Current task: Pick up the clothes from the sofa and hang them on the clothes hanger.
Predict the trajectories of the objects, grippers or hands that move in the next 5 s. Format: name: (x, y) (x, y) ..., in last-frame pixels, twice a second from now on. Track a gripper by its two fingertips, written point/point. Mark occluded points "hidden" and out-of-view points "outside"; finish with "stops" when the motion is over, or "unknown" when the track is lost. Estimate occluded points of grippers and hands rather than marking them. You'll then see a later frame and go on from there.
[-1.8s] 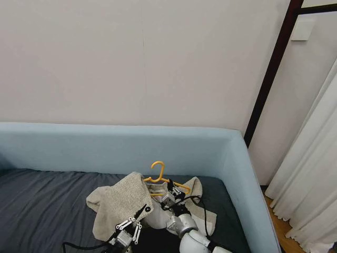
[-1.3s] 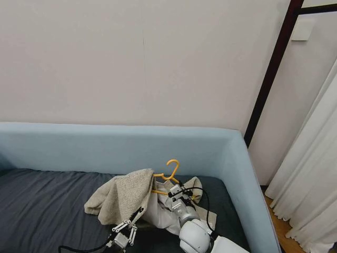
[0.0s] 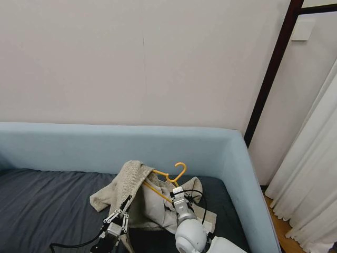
beige knit jacket: (150, 200) (152, 206) (150, 208) (153, 211) (152, 211) (148, 209) (146, 204) (144, 202) (144, 204) (145, 207) (145, 211)
orange plastic hanger: (165, 184) (157, 189) (153, 183) (169, 180) (167, 188) (158, 186) (159, 178) (156, 170) (152, 168) (150, 171) (145, 174)
robot's left gripper: (128, 199)/(128, 199) (139, 195)/(139, 195) (146, 202)/(146, 202) (145, 203)/(145, 203) (147, 204)/(147, 204) (159, 217)/(159, 217) (146, 215)/(146, 215) (144, 213)/(147, 215) (121, 213)/(136, 223) (107, 166)/(125, 183) (113, 167)/(126, 183)
robot's right gripper: (179, 190)/(178, 190) (173, 190)/(172, 191) (169, 180)/(168, 180) (182, 176)/(182, 176) (179, 183)/(178, 183) (170, 186)/(170, 187) (176, 173)/(175, 173) (173, 170)/(172, 171) (168, 163)/(167, 163) (168, 166)/(167, 167) (160, 167)/(159, 167)

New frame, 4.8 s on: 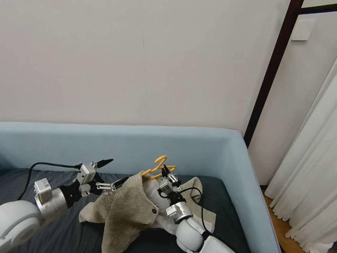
orange plastic hanger: (148, 173) (140, 175) (135, 177) (133, 175) (124, 168) (126, 166) stops
robot's left gripper: (112, 161)/(127, 177) (112, 182)/(124, 197) (113, 189)/(121, 197) (113, 190)/(114, 191) (108, 188)/(108, 188) (109, 185)/(110, 185) stops
robot's right gripper: (164, 167)/(164, 167) (156, 165)/(155, 165) (147, 166)/(147, 167) (150, 167)/(149, 167) (161, 170)/(152, 176) (169, 172)/(158, 183) (169, 168)/(160, 178) (161, 178)/(155, 188) (161, 182)/(156, 192) (158, 181)/(155, 193) (164, 188)/(163, 205)

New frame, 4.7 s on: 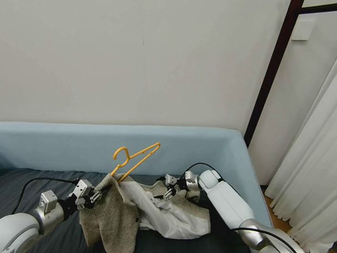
beige knit jacket: (141, 212) (139, 210) (138, 209) (137, 204) (141, 188) (150, 190) (151, 212) (150, 213) stops
orange plastic hanger: (126, 166) (125, 163) (123, 160) (122, 157) (123, 143) (133, 150) (135, 174) (130, 178) (130, 177) (132, 174) (131, 174)
robot's left gripper: (109, 185)/(110, 185) (109, 184)/(109, 184) (107, 179)/(108, 179) (107, 178)/(108, 179) (109, 162)/(109, 162) (126, 178)/(127, 179) (121, 196)/(121, 196) (113, 201)/(114, 201) (113, 200)/(114, 200) (116, 196)/(117, 196) (116, 195)/(116, 196)
robot's right gripper: (158, 180)/(156, 196) (167, 194)/(166, 211) (169, 199)/(167, 210) (172, 192)/(172, 194) (183, 158)/(183, 158) (182, 187)/(182, 187) (166, 228)/(165, 231) (168, 204)/(164, 219) (156, 190)/(155, 208) (156, 192)/(156, 207) (155, 197)/(155, 206)

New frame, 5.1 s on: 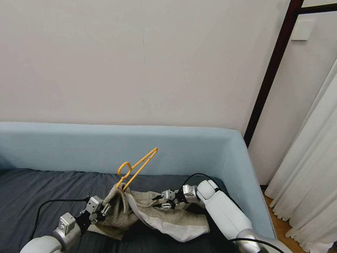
beige knit jacket: (148, 213) (149, 212) (151, 202) (152, 192) (153, 188) (152, 188) (150, 189) (147, 187) (143, 184) (144, 181) (148, 194)
orange plastic hanger: (131, 174) (130, 174) (134, 172) (138, 171) (141, 176) (143, 174) (147, 170) (146, 162) (146, 159) (142, 155) (145, 167)
robot's left gripper: (116, 195)/(116, 196) (115, 195)/(116, 195) (120, 185)/(121, 185) (122, 192)/(123, 192) (125, 194)/(125, 194) (118, 191)/(119, 192) (131, 191)/(132, 192) (128, 180)/(129, 180) (127, 174)/(127, 175) (122, 168)/(122, 169) (123, 173)/(123, 173)
robot's right gripper: (155, 199)/(155, 205) (159, 202)/(159, 202) (167, 173)/(167, 173) (186, 142)/(186, 142) (187, 134)/(187, 134) (189, 128)/(189, 128) (167, 142)/(167, 142) (159, 168)/(159, 168) (163, 178)/(162, 178) (163, 192)/(161, 204) (185, 148)/(180, 171)

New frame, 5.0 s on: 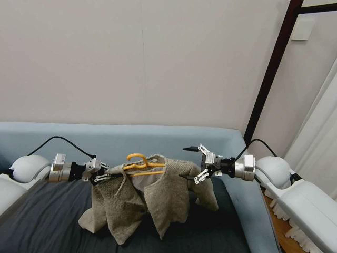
beige knit jacket: (148, 194) (149, 197) (149, 201) (150, 202) (154, 197) (163, 182) (191, 172) (201, 170) (200, 170) (200, 170) (198, 166)
orange plastic hanger: (145, 167) (148, 170) (150, 174) (153, 175) (158, 169) (166, 148) (185, 132) (195, 126) (195, 126) (196, 127) (196, 124)
robot's left gripper: (123, 173)/(123, 173) (127, 178)/(127, 179) (130, 179)/(130, 179) (132, 177)/(132, 178) (132, 160)/(131, 170) (119, 138)/(128, 157) (136, 140)/(152, 152) (156, 150)/(171, 156) (163, 147)/(170, 150) (173, 148)/(173, 148) (179, 156)/(180, 156)
robot's right gripper: (185, 148)/(180, 171) (182, 172)/(183, 195) (172, 177)/(173, 192) (175, 184)/(175, 187) (180, 178)/(180, 180) (188, 159)/(187, 161) (216, 142)/(215, 144) (219, 141)/(218, 142) (220, 140)/(218, 142) (218, 141)/(216, 142) (217, 136)/(216, 137)

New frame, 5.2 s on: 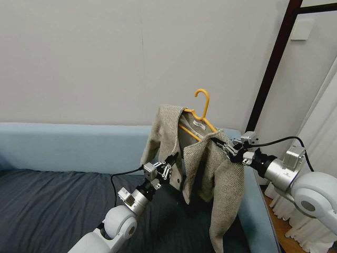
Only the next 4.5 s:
beige knit jacket: (198, 163) (219, 162) (272, 153) (295, 148) (326, 153) (312, 153) (292, 140) (281, 118) (277, 102) (274, 92)
orange plastic hanger: (195, 122) (218, 113) (267, 94) (318, 85) hidden (325, 100) (310, 87) (304, 61) (305, 42) (305, 34)
robot's left gripper: (174, 153)/(175, 154) (152, 162)/(162, 166) (139, 169)/(158, 175) (137, 170)/(157, 176) (139, 169)/(159, 175) (141, 170)/(160, 175) (130, 169)/(150, 174) (127, 166)/(147, 170) (124, 163)/(144, 167) (124, 161)/(144, 165)
robot's right gripper: (215, 136)/(213, 137) (237, 126)/(235, 127) (287, 109)/(284, 110) outside/(336, 97) outside outside (316, 95)/(313, 96) (314, 64)/(311, 64) (303, 40)/(300, 40) (308, 39)/(305, 39)

